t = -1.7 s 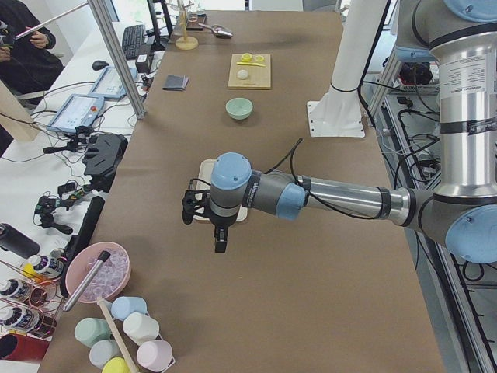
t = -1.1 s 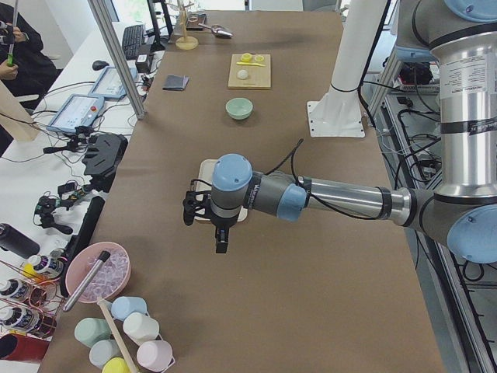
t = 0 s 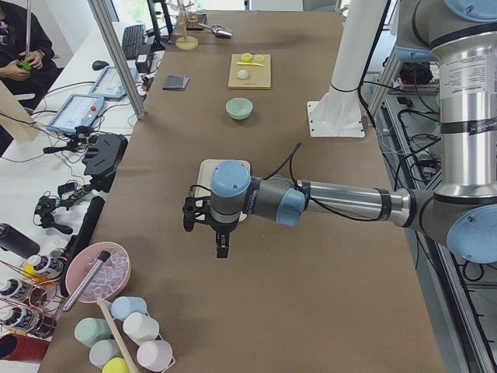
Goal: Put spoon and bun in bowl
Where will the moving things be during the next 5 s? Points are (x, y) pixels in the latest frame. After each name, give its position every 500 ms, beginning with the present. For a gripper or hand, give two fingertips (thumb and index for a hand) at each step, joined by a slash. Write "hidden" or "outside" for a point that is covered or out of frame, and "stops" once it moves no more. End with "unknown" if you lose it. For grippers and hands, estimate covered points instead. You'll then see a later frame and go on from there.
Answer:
hand on the left: (22, 62)/(29, 72) (29, 61)/(35, 70) (34, 57)/(39, 66) (31, 48)/(39, 56) (37, 49)/(45, 57) (47, 57)/(54, 65) (45, 56)/(54, 66) (47, 58)/(56, 67) (49, 60)/(57, 69) stops
hand on the right: (29, 53)/(25, 59) (35, 55)/(31, 61) (38, 53)/(34, 59) (34, 44)/(29, 50) (38, 43)/(34, 50) (47, 48)/(44, 57) (47, 49)/(45, 59) (47, 50)/(47, 60) (48, 51)/(48, 61) stops
robot's left gripper: (220, 253)/(221, 225) (220, 252)/(220, 225) (220, 252)/(221, 225) (221, 252)/(221, 224) (221, 252)/(222, 224) (215, 245)/(217, 218) (202, 221)/(211, 197) (194, 189)/(204, 168) (203, 172)/(206, 154) (220, 168)/(220, 152) (228, 172)/(229, 157)
robot's right gripper: (247, 5)/outside (246, 5)/outside (246, 5)/outside (247, 5)/outside (247, 5)/outside (246, 5)/outside (243, 4)/outside (242, 10)/(242, 5) (242, 11)/(243, 6) (240, 13)/(241, 8) (237, 17)/(238, 13)

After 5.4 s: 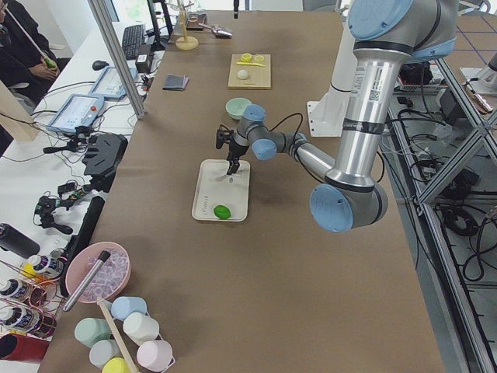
white spoon: (229, 173) (228, 170) (227, 166) (223, 151) (218, 133) (215, 115) (220, 107) (227, 102) (236, 102) (245, 103) (245, 107)
white bun: (242, 75) (242, 75) (242, 75) hidden hidden hidden hidden hidden hidden (230, 73) hidden
hand on the left: (48, 64)/(57, 73) (53, 60)/(59, 67) (58, 56)/(61, 61) (60, 57)/(62, 61) (62, 60)/(64, 64) (62, 64)/(64, 68) (53, 73)/(55, 78) (47, 78)/(50, 84) outside outside outside
hand on the right: (48, 58)/(48, 66) (53, 52)/(55, 59) (57, 46)/(62, 52) (60, 47)/(66, 52) (63, 51)/(68, 55) (65, 54)/(70, 58) outside outside outside outside outside
robot's left gripper: (228, 175)/(228, 165) (228, 175)/(228, 166) (227, 169)/(227, 166) (225, 156)/(225, 155) (219, 131)/(219, 130) (216, 116)/(215, 115) (222, 107)/(222, 106) (226, 102)/(226, 101) (237, 102)/(237, 101) (247, 104)/(247, 103) (244, 108)/(244, 103)
robot's right gripper: (236, 19)/(236, 15) (236, 20)/(236, 16) (235, 20)/(236, 16) (234, 24)/(235, 19) (235, 48)/(236, 41) (241, 71)/(242, 63) (243, 77)/(244, 70) (241, 75)/(241, 72) (234, 73)/(234, 71) (231, 74)/(231, 73) (231, 75)/(231, 74)

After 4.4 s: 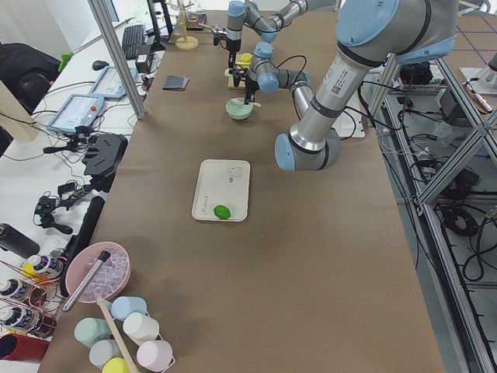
white bun: (230, 73) hidden hidden hidden hidden hidden (236, 108) stops
hand on the left: outside outside (47, 85)/(49, 91) outside outside outside outside (43, 47)/(50, 53) (47, 59)/(51, 64) (52, 73)/(53, 78) (53, 80)/(53, 85)
robot's left gripper: (246, 104)/(246, 103) (245, 107)/(245, 103) (232, 114)/(233, 100) (213, 129)/(218, 115) (198, 146)/(206, 132) (195, 154)/(203, 139) (194, 174)/(202, 159) (196, 207)/(203, 187) (211, 242)/(212, 216) (215, 255)/(212, 227) (215, 257)/(213, 229)
robot's right gripper: (231, 74)/(232, 72) (231, 75)/(231, 74) (231, 79)/(231, 78) (236, 92)/(236, 91) (235, 103)/(235, 101) (232, 95)/(233, 86) (233, 67)/(231, 56) (228, 34)/(225, 25) (235, 11)/(234, 4) (240, 4)/outside (239, 3)/outside

